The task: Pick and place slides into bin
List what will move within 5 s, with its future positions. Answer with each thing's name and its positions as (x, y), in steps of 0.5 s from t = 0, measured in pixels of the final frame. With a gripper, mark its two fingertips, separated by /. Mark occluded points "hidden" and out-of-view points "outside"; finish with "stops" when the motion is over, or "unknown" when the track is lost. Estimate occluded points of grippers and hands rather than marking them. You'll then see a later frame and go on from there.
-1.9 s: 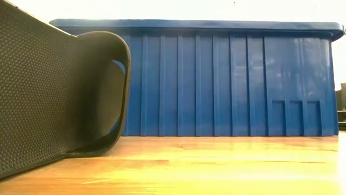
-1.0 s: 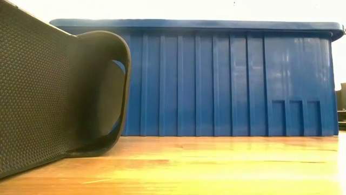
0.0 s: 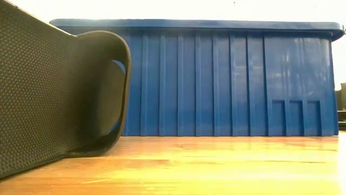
black slide sandal: hidden hidden hidden hidden (191, 1) (196, 1) (202, 3) (194, 5) (181, 11) (170, 15) hidden
left gripper: outside outside outside outside outside outside outside outside (172, 25)/(179, 25) (168, 47)/(175, 47) (172, 76)/(178, 76)

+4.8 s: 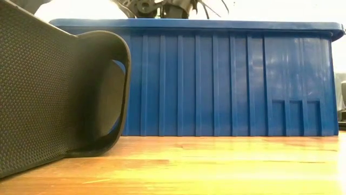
left gripper: (170, 68)/(177, 68) (174, 87)/(180, 87) (176, 105)/(183, 105) (175, 111)/(182, 111) (172, 108)/(181, 108) (168, 99)/(179, 99) (168, 96)/(178, 96) (168, 92)/(178, 92) (164, 88)/(175, 88) (162, 85)/(173, 85) (161, 85)/(172, 85)

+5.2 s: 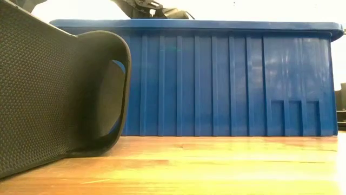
left gripper: (161, 86)/(172, 86) (162, 87)/(173, 87) (167, 92)/(177, 92) (172, 106)/(186, 106) (170, 99)/(189, 99) (167, 87)/(186, 87) (154, 57)/(173, 57) outside outside outside outside

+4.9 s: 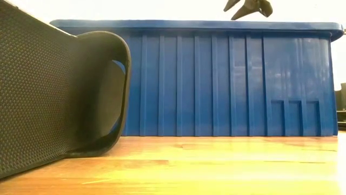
black slide sandal: (57, 91) (56, 91) (56, 91) (53, 95) (47, 106) (40, 117) stops
left gripper: outside outside outside outside outside outside outside outside (140, 72)/(153, 72) (151, 92)/(163, 92) (159, 106)/(170, 106)
right gripper: (224, 11)/(231, 19) (225, 9)/(231, 18) (225, 7)/(231, 16) (225, 6)/(231, 15) (225, 6)/(231, 15) (225, 6)/(231, 15) (229, 4)/(234, 13) (233, 2)/(238, 10) (237, 0)/(241, 7) stops

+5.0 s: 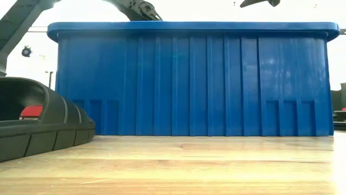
black slide sandal: (39, 119) (39, 119) (39, 119) (39, 119) (39, 119) (40, 119) (63, 95) (120, 36) (154, 1) hidden hidden
left gripper: (159, 106)/(170, 106) (154, 58)/(164, 58) outside (23, 18)/(59, 34) (45, 71)/(57, 50) (45, 98)/(53, 82) (41, 108)/(51, 103) outside outside (139, 62)/(146, 60) (138, 87)/(146, 84)
right gripper: (237, 0)/(240, 7) (237, 0)/(241, 8) (238, 0)/(242, 9) (234, 7)/(240, 15) (233, 15)/(238, 22) (233, 17)/(238, 24) (234, 18)/(239, 24) stops

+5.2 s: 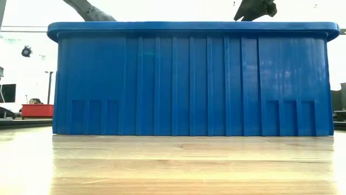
left gripper: (138, 103)/(146, 100) (132, 103)/(149, 100) (142, 66)/(154, 64) (152, 28)/(159, 27) (158, 6)/(162, 5) outside (65, 26)/(74, 19) (67, 19)/(78, 2) (69, 16)/(78, 3) (79, 13)/(80, 8) (79, 16)/(80, 12)
right gripper: (235, 20)/(238, 25) (235, 20)/(238, 25) (234, 19)/(238, 22) (233, 18)/(238, 19) (229, 10)/(235, 9) (225, 1)/(231, 0) (223, 1)/(228, 0) (220, 1)/(224, 1) (227, 6)/(228, 7) (259, 5)/(259, 8) (273, 4)/(273, 7)

